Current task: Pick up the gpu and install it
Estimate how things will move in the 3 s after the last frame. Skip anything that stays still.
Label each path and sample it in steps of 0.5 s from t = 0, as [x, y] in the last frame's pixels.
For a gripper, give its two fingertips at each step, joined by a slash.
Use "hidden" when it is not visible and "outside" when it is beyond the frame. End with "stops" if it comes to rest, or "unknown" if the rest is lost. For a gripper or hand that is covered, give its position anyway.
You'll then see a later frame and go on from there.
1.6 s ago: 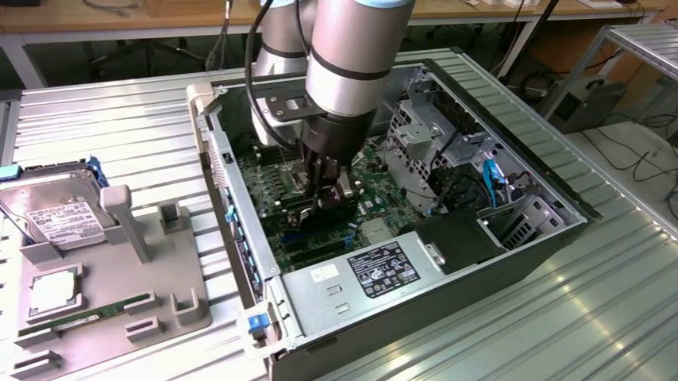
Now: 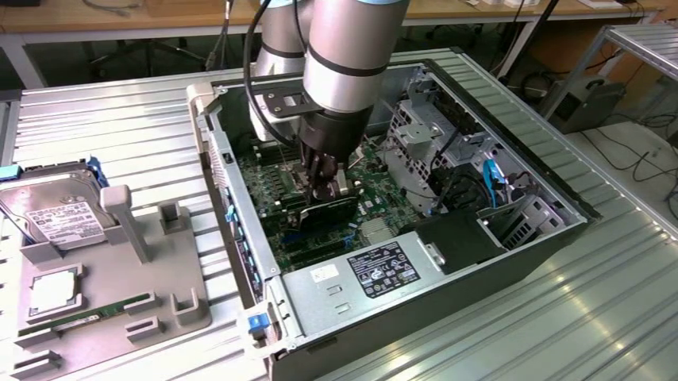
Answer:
black robot gripper: [323, 200]/[321, 196] [323, 200]/[321, 196] [317, 204]/[315, 200] [314, 210]/[311, 206] [314, 212]/[311, 207] [313, 207]/[311, 203] [312, 204]/[310, 200]

